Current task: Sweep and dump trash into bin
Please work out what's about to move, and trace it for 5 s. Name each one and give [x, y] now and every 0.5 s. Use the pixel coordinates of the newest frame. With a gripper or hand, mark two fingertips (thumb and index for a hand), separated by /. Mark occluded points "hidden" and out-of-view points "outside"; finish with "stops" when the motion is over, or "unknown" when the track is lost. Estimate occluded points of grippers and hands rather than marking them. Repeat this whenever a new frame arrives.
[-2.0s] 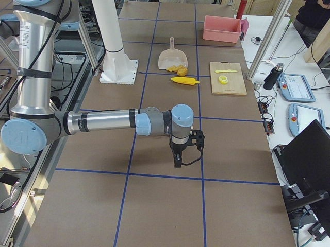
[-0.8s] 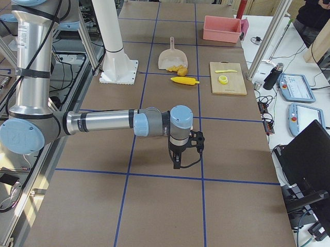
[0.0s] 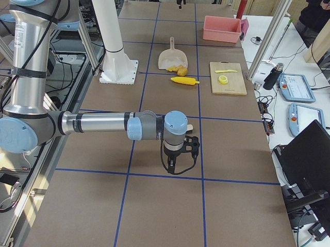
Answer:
beige hand brush: [172, 131] [172, 131] [172, 131] [172, 131] [172, 131] [174, 130] [177, 127] [186, 112] [189, 101] [186, 93] [186, 90]
robot's left gripper: [183, 9]/[177, 13] [177, 20]/[169, 22] [175, 33]/[166, 34] [175, 38]/[165, 39] [176, 41]/[166, 42] [176, 44]/[166, 45] [176, 44]/[167, 45] [176, 44]/[167, 45] [176, 45]/[167, 46] [175, 45]/[169, 46] [174, 45]/[170, 46]
robot's right gripper: [173, 150]/[172, 167] [175, 132]/[176, 148] [166, 116]/[169, 129] [155, 123]/[160, 135] [154, 127]/[158, 139] [154, 131]/[157, 137] [159, 131]/[160, 135] [169, 116]/[170, 120] [172, 101]/[173, 103] [169, 94]/[170, 96] [169, 86]/[169, 88]

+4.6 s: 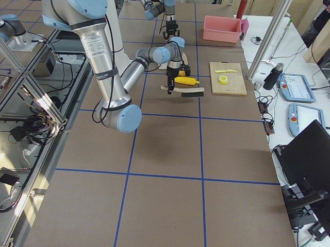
beige hand brush: [185, 92] [186, 89] [187, 87] [187, 84] [183, 77] [179, 70] [178, 64] [178, 60] [180, 58] [182, 66] [181, 75]
yellow corn cob: [185, 81] [185, 81] [185, 80] [184, 79] [182, 75] [180, 71] [179, 68] [179, 66] [179, 68] [176, 75] [175, 78]
yellow-brown toy potato: [182, 72] [182, 72] [182, 72] [182, 71] [182, 68] [182, 64] [181, 62] stops
tan toy ginger root: hidden hidden hidden [174, 68] [174, 65] [174, 62] [173, 61] stops
robot's right gripper: [168, 92]/[169, 94] [169, 85]/[169, 87] [171, 86]/[172, 87] [171, 86]/[172, 87] [169, 81]/[170, 83] [165, 71]/[165, 73] [163, 64]/[163, 66] [163, 59]/[163, 62] [166, 56]/[166, 58] [168, 67]/[168, 69] [168, 77]/[169, 79]

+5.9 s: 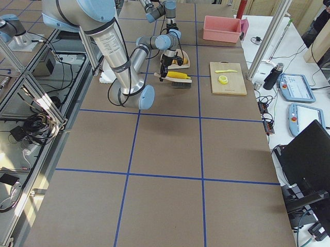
beige hand brush: [175, 81] [176, 73] [176, 68] [176, 64] [179, 64] [183, 65] [186, 66] [189, 71] [185, 91] [177, 105] [172, 112]
beige dustpan: [175, 57] [175, 57] [175, 57] [175, 57] [175, 57] [175, 57] [175, 57] [174, 57] [183, 45] [193, 29] [202, 18]
yellow corn cob: [177, 76] [177, 69] [176, 67] [175, 64] [175, 64] [174, 64] [174, 64] [174, 64] [183, 50] [193, 32] [203, 20]
yellow-brown toy potato: [182, 61] [182, 61] [182, 59] [181, 57] hidden hidden hidden hidden [187, 36] [191, 27] [199, 16]
tan toy ginger root: [171, 61] [171, 61] [171, 60] [171, 58] hidden hidden hidden hidden [180, 40] [185, 30] [195, 20]
robot's left gripper: [172, 48]/[172, 48] [172, 48]/[172, 48] [172, 48]/[172, 48] [172, 48]/[172, 48] [172, 48]/[172, 48] [172, 48]/[172, 48] [172, 48]/[172, 48] [172, 47]/[171, 47] [177, 38]/[177, 38] [187, 14]/[187, 14] outside
robot's right gripper: [160, 80]/[161, 82] [161, 75]/[161, 77] [162, 68]/[162, 70] [162, 64]/[162, 66] [160, 59]/[160, 61] [164, 60]/[164, 63] [171, 62]/[170, 65] [173, 72]/[172, 75] [169, 91]/[169, 95] [155, 106]/[154, 109] [150, 117]/[150, 120]

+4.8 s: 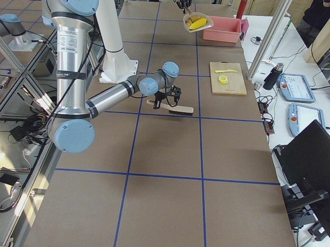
beige hand brush: [173, 109] [171, 115] [168, 121] [167, 125] [167, 125] [167, 125] [167, 125] [167, 125] [167, 125] hidden hidden
beige dustpan: [197, 22] [206, 15] [216, 9] [216, 6] [207, 7] [205, 7] [209, 8] [213, 6] [217, 5] [222, 6] [204, 23]
yellow corn cob: [198, 24] [209, 17] [220, 10] [228, 12] [231, 24] [232, 30] stops
yellow-brown toy potato: [195, 19] [204, 13] [214, 6] [217, 8] [212, 20] [210, 26] stops
tan toy ginger root: [189, 23] [201, 17] [213, 12] [215, 10] [206, 12] [205, 15] [210, 17] [210, 23] [209, 27] stops
robot's left gripper: [188, 4]/[188, 4] outside outside [205, 3]/[205, 3] [195, 1]/[195, 1] outside outside outside outside outside [198, 17]/[198, 17]
robot's right gripper: [151, 112]/[151, 115] [149, 120]/[148, 123] [149, 123]/[149, 126] [151, 116]/[150, 127] [159, 113]/[157, 124] [171, 109]/[169, 122] [181, 110]/[177, 124] [183, 128]/[181, 143] [177, 147]/[176, 164] [178, 146]/[177, 164] [180, 146]/[180, 163]

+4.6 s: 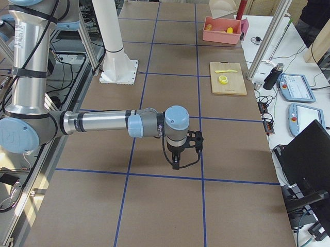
beige dustpan: [223, 6] [199, 28] [191, 38] [185, 46] [180, 54] [178, 57] stops
bystander's hand: outside outside outside outside outside [327, 6]/[329, 11] [327, 5]/[329, 10] [326, 3]/[329, 7] [316, 6]/[316, 13] [300, 14]/[297, 19] [286, 21]/[282, 24]
robot's left gripper: [208, 2]/[208, 2] [196, 21]/[196, 21] [186, 35]/[186, 35] [181, 43]/[181, 43] [179, 46]/[179, 46] [184, 42]/[174, 43] [183, 19]/[174, 21] outside/[176, 1] outside outside outside

